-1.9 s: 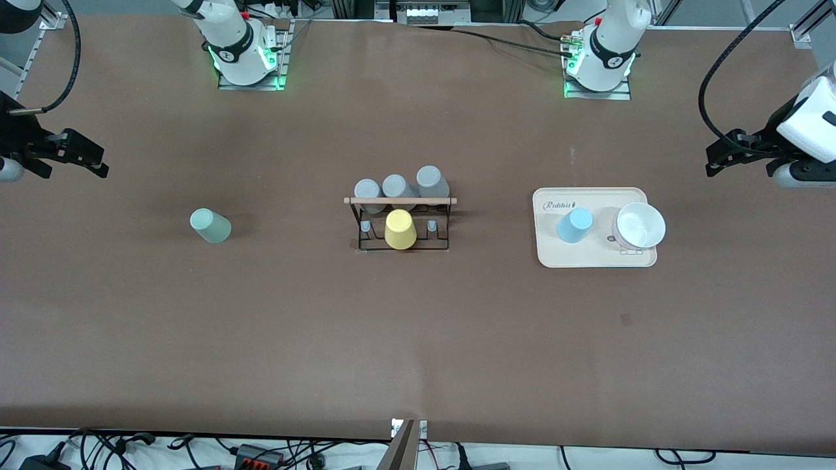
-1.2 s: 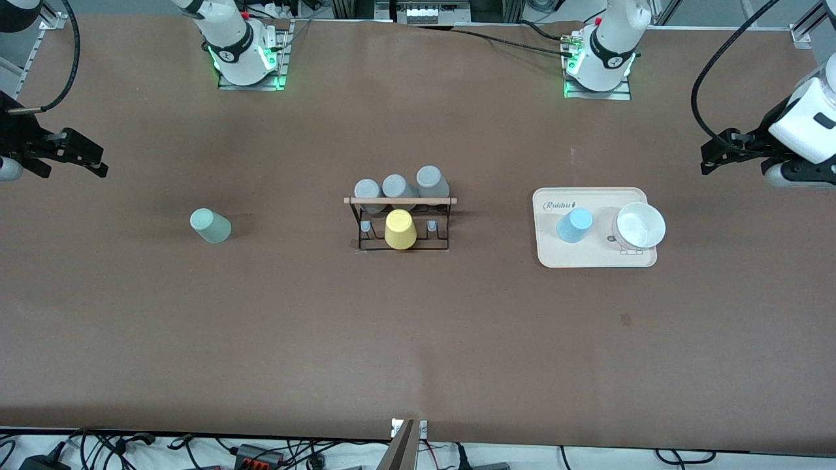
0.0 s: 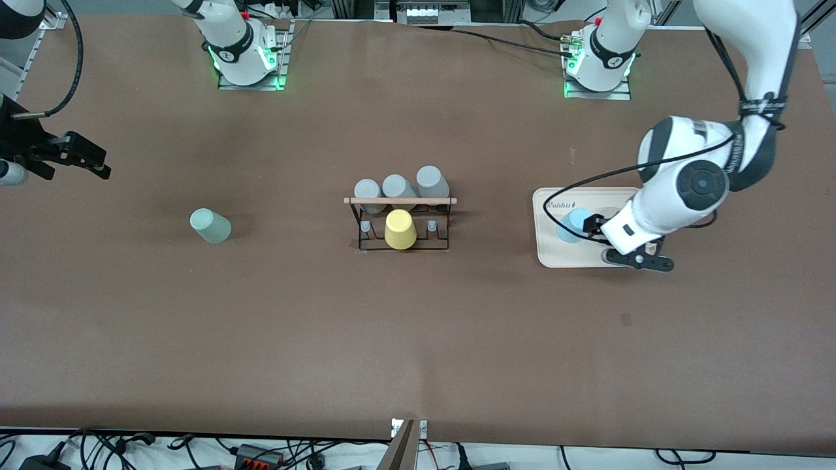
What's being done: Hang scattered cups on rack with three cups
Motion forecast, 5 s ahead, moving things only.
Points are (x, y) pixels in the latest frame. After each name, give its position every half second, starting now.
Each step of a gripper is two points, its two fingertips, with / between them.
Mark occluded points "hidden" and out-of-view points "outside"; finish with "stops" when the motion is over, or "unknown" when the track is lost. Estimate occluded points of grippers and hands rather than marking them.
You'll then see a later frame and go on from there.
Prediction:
blue cup: (573, 225) (573, 225) (573, 225) (575, 230) (550, 237) (490, 237) (447, 236) hidden hidden hidden hidden
robot's left gripper: (592, 233)/(631, 239) (569, 229)/(603, 236) (562, 219)/(595, 227) (566, 221)/(589, 226) (572, 231)/(599, 237) (487, 224)/(516, 231) (422, 223)/(451, 224) (411, 216)/(439, 217) (424, 214)/(452, 214) (423, 215)/(450, 216) (419, 218)/(445, 221)
robot's right gripper: (54, 175)/(106, 175) (63, 183)/(113, 183) (65, 185)/(114, 186) (62, 185)/(112, 185) (62, 185)/(112, 185) (67, 180)/(117, 181) (75, 183)/(123, 183) (80, 186)/(127, 186) (82, 188)/(129, 188) (88, 190)/(135, 190) (102, 196)/(146, 196)

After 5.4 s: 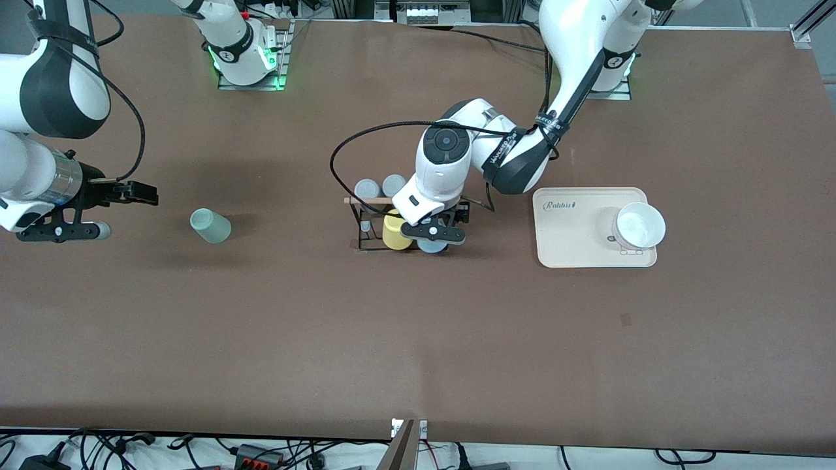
robot's left gripper: (415, 218)/(450, 222) (428, 217)/(468, 220) (524, 218)/(571, 222) (624, 201)/(676, 205) (674, 174)/(727, 177) (677, 168)/(730, 171) (676, 167)/(730, 170) (680, 168)/(734, 171) (690, 168)/(743, 170) stops
robot's right gripper: (110, 201)/(154, 200) (109, 202)/(153, 201) (109, 202)/(153, 201) (113, 205)/(157, 204) (132, 218)/(174, 217) (169, 220)/(207, 220) (180, 218)/(216, 219) (184, 219)/(219, 220) (187, 219)/(220, 221) (191, 223)/(215, 224) (173, 229)/(201, 229)

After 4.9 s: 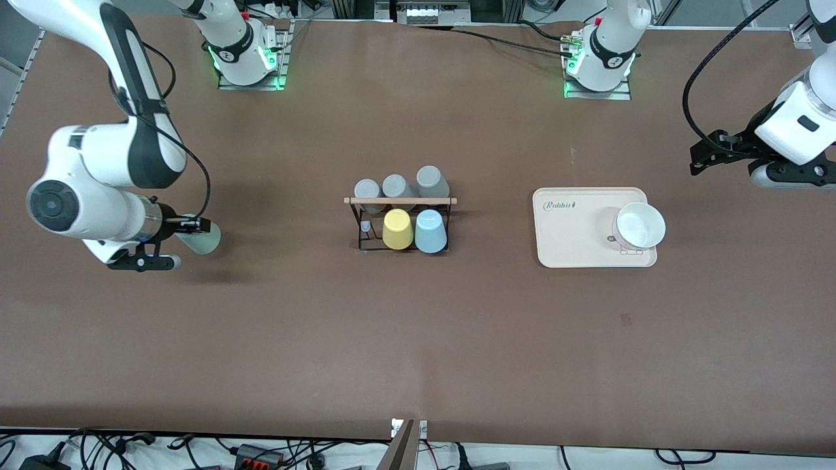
mint green cup: (197, 235) (217, 243) (284, 240) (325, 237) (349, 233) (365, 230) stops
robot's right gripper: (178, 227)/(205, 228) (197, 234)/(226, 231) (261, 234)/(291, 229) (319, 226)/(348, 223) (339, 217)/(368, 215) (346, 215)/(374, 212) (348, 216)/(375, 214) (348, 219)/(375, 217) (340, 222)/(377, 220) (321, 230)/(362, 230) (237, 229)/(281, 236)

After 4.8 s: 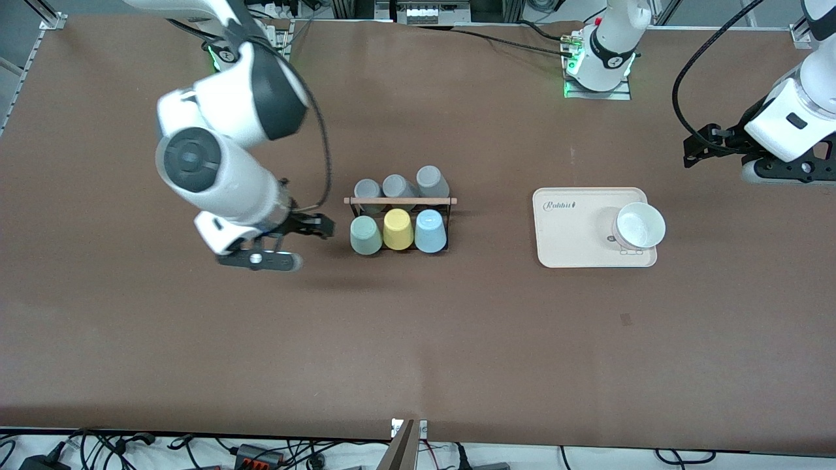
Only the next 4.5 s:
robot's right gripper: (280, 230)/(323, 235) (187, 229)/(232, 239) (89, 223)/(138, 231) (20, 212)/(74, 215) (32, 193)/(85, 196) (53, 169)/(103, 172) (50, 168)/(101, 170) stops

